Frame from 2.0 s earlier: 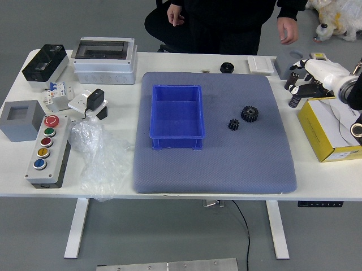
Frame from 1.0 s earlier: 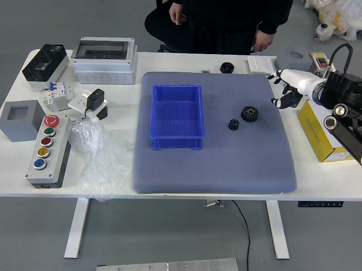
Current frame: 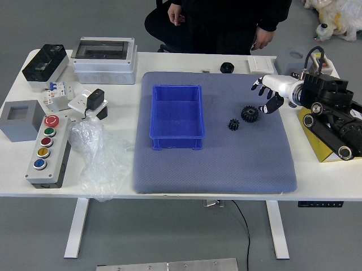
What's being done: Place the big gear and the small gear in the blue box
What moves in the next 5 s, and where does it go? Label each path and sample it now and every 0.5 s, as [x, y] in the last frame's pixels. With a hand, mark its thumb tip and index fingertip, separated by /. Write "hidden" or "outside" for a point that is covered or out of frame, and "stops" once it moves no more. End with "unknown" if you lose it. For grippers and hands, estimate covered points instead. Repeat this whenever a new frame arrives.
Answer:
small black gear: [234, 124] [234, 124] [234, 124] [234, 124] [234, 124] [234, 124] [234, 126] [234, 128] [235, 129] [235, 131] [236, 133]
white and black robot hand: [260, 108]/[252, 89] [257, 107]/[249, 88] [261, 108]/[254, 89] [261, 110]/[255, 91] [260, 113]/[252, 95] [259, 115]/[251, 95] [260, 116]/[253, 95] [261, 116]/[254, 95] [262, 117]/[256, 95] [263, 117]/[257, 95] [265, 118]/[259, 95]
human hand on the left: [184, 18]/[176, 25] [186, 16]/[178, 24] [186, 16]/[178, 24] [184, 17]/[177, 25] [184, 18]/[176, 25] [205, 28]/[201, 36] [203, 28]/[199, 35] [202, 28]/[198, 35] [201, 27]/[196, 34] [199, 27]/[194, 34] [198, 27]/[192, 33]
human hand on the right: [254, 44]/[253, 49] [253, 45]/[253, 49] [253, 45]/[252, 50] [254, 43]/[252, 49] [252, 43]/[251, 49] [263, 40]/[261, 44] [267, 41]/[266, 45] [271, 42]/[271, 46] [275, 44]/[276, 48] [279, 45]/[281, 49] [283, 46]/[286, 50]

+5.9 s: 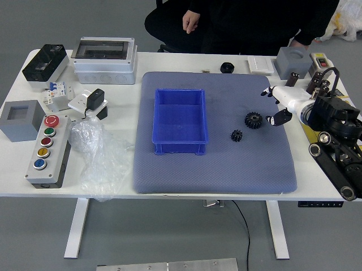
white and black robot hand: [267, 119]/[261, 95] [258, 125]/[249, 103] [258, 119]/[248, 97] [257, 121]/[248, 99] [260, 123]/[251, 103] [262, 125]/[253, 105] [260, 125]/[252, 106] [259, 124]/[250, 106] [258, 125]/[250, 107] [257, 128]/[250, 109] [257, 129]/[249, 111]
human hand on the left: [196, 26]/[188, 33] [217, 13]/[216, 17] [217, 20]/[215, 25] stops
human hand on the right: [290, 49]/[295, 52] [327, 55]/[334, 65] [328, 59]/[336, 69] [325, 61]/[334, 70] stops

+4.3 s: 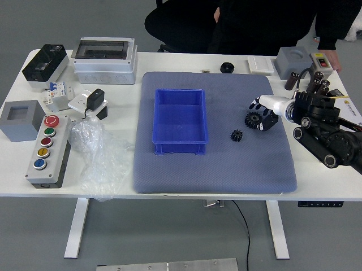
big black gear: [253, 120] [253, 120] [253, 120] [253, 120] [254, 118] [256, 117] [261, 109] [261, 101] [247, 95] [217, 97] [187, 103]
white and black robot hand: [258, 126]/[250, 108] [257, 129]/[249, 111] [258, 129]/[250, 111] [257, 129]/[250, 112] [257, 127]/[251, 110] [258, 125]/[252, 109] [264, 118]/[257, 101] [264, 111]/[255, 92] [253, 106]/[241, 86] [224, 108]/[210, 88] [194, 113]/[180, 94]

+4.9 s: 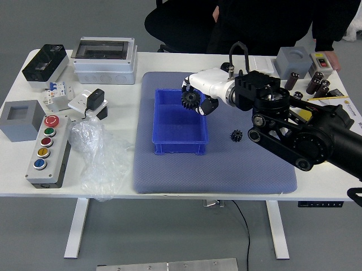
big black gear: [191, 100] [174, 113] [179, 117] [179, 128] [178, 135] stops
white and black robot hand: [197, 110]/[183, 91] [181, 123]/[167, 104] [184, 126]/[172, 109] [184, 127]/[174, 109] [196, 118]/[188, 97] [224, 121]/[218, 99] [241, 133]/[237, 115] [242, 138]/[238, 122] [240, 139]/[235, 124] [238, 140]/[233, 126] [238, 141]/[233, 127]
human hand on the left: [218, 18]/[216, 22] [218, 17]/[216, 21] [218, 17]/[216, 21] [209, 13]/[207, 17] [192, 15]/[190, 19] [181, 15]/[180, 20] [177, 13]/[177, 17] stops
human hand on the right: [324, 62]/[336, 71] [324, 62]/[336, 71] [324, 62]/[336, 71] [321, 56]/[332, 63] [283, 49]/[289, 54] [253, 49]/[256, 53] [241, 52]/[246, 54] [243, 52]/[247, 54] [246, 50]/[249, 52] stops

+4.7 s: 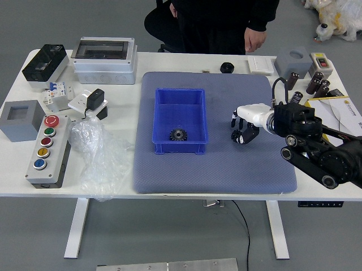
small black gear: [236, 135] [236, 135] [236, 135] [236, 135] [236, 135] [236, 135] [241, 129] [247, 114] [230, 98] [205, 95] [188, 103]
white and black robot hand: [238, 140]/[232, 126] [238, 141]/[233, 128] [238, 142]/[233, 129] [237, 143]/[232, 130] [236, 142]/[231, 130] [236, 142]/[232, 130] [241, 135]/[236, 124] [247, 120]/[242, 109] [230, 105]/[225, 93] [204, 102]/[199, 90] [187, 110]/[183, 98]

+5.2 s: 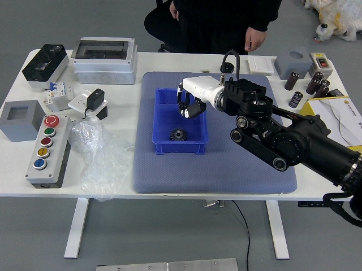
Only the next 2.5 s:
small black gear: [184, 107] [187, 117] [194, 127] [196, 135] stops
white and black robot hand: [183, 113]/[179, 102] [184, 119]/[180, 106] [184, 120]/[180, 103] [199, 111]/[193, 91] [229, 99]/[227, 78] [273, 63]/[279, 48]
human hand on the left: [179, 20]/[175, 19] [179, 20]/[175, 19] [179, 20]/[175, 19] [177, 21]/[173, 19] [161, 10]/[160, 13] [184, 55]/[177, 62]
human hand on the right: [247, 49]/[249, 51] [247, 49]/[249, 51] [247, 49]/[249, 51] [248, 49]/[250, 51] [256, 53]/[261, 55] [266, 47]/[266, 52]

